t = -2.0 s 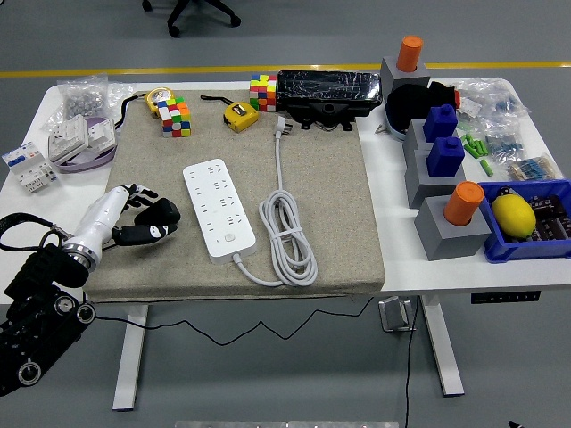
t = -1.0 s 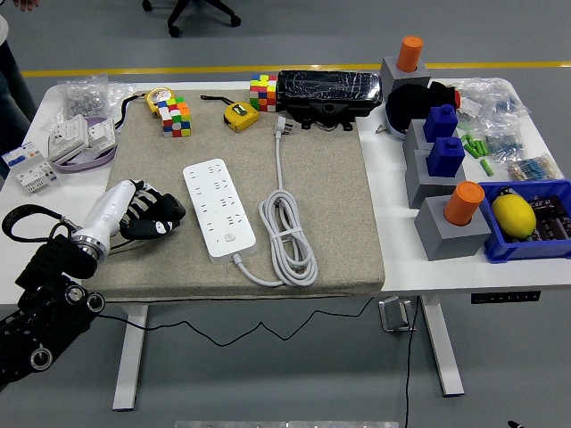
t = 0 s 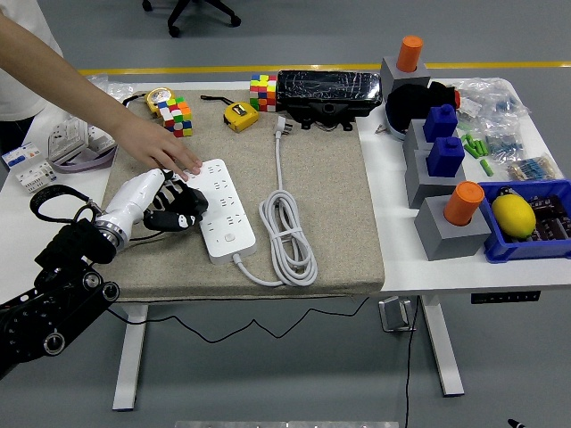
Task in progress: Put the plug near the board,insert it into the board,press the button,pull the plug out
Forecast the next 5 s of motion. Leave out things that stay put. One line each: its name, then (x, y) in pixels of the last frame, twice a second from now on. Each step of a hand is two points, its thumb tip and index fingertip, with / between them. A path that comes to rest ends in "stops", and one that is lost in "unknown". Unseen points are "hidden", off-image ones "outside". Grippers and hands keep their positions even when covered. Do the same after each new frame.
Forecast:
left robot hand: (201, 218)/(186, 190) (202, 220)/(189, 192) (203, 220)/(191, 193) (199, 223)/(192, 195) (197, 222)/(191, 195) (197, 222)/(191, 192) (200, 223)/(193, 185) (206, 215)/(195, 171) (204, 222)/(184, 182) (207, 230)/(191, 194) (218, 224)/(203, 189)

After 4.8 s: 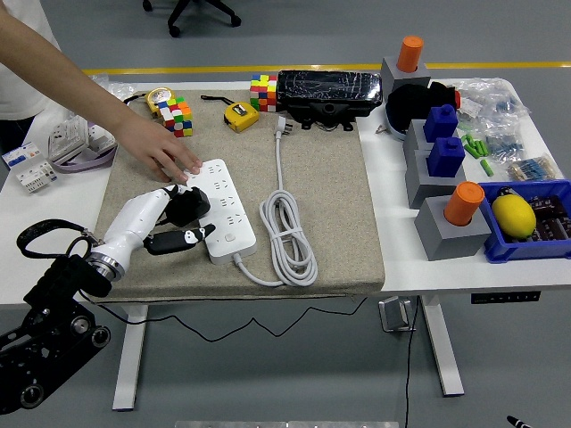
left robot hand: (214, 227)/(198, 191) (224, 219)/(209, 186) (216, 220)/(202, 186) (219, 222)/(206, 190) (231, 220)/(217, 188) (244, 211)/(230, 176) (246, 241)/(234, 202) (246, 267)/(236, 226) (239, 275)/(228, 237) (239, 275)/(228, 238) (250, 237)/(238, 203)

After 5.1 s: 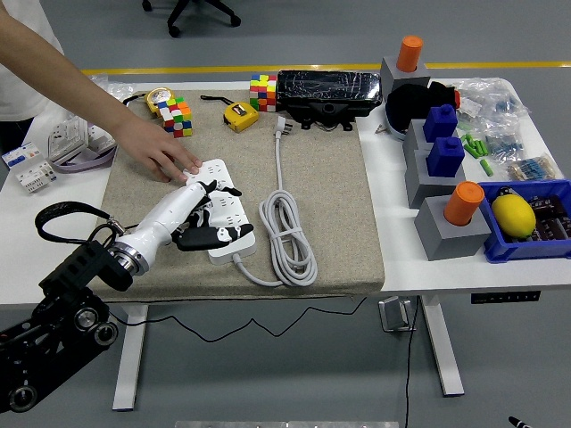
black power adapter plug: (189, 205) (189, 205) (189, 205) (189, 205) (190, 205) (189, 205) (189, 205) (190, 205) (190, 205) (189, 201) (178, 202)
left robot hand: (252, 227)/(241, 194) (252, 231)/(240, 203) (249, 246)/(237, 220) (242, 266)/(231, 239) (241, 266)/(230, 238) (248, 251)/(237, 223) (224, 213)/(211, 186) (212, 210)/(197, 180) (206, 221)/(194, 189) (200, 218)/(192, 185) (189, 217)/(180, 186)
human hand: (180, 156)/(202, 165) (180, 156)/(202, 165) (180, 156)/(202, 165) (180, 156)/(202, 165) (180, 156)/(202, 165) (180, 156)/(202, 165) (180, 156)/(202, 165) (180, 156)/(202, 165) (181, 156)/(202, 165) (181, 156)/(203, 165) (157, 128)/(177, 143)

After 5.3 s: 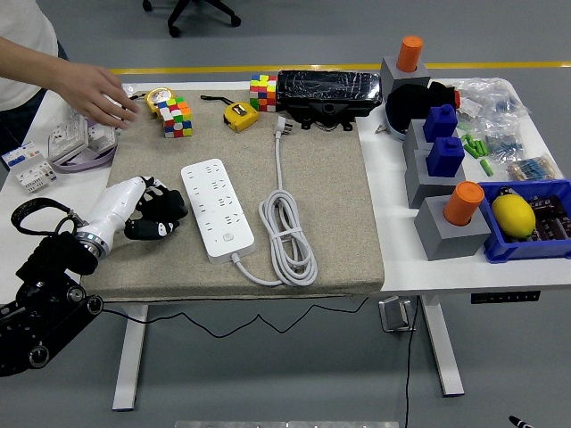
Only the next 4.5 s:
black power adapter plug: (166, 209) (160, 217) stops
left robot hand: (178, 224)/(169, 193) (176, 233)/(167, 198) (179, 200)/(157, 160) (160, 167)/(135, 139) (146, 155)/(128, 136) (151, 156)/(135, 138) (158, 164)/(142, 146) (159, 169)/(143, 152) (159, 173)/(144, 156) (162, 175)/(147, 158)
right robot hand: (513, 426)/(510, 418) (512, 426)/(509, 416) (512, 426)/(509, 415) (512, 426)/(509, 415) (516, 426)/(507, 410) (518, 424)/(506, 405) (516, 426)/(506, 410) (515, 426)/(507, 413) (514, 426)/(509, 416) (516, 426)/(512, 419)

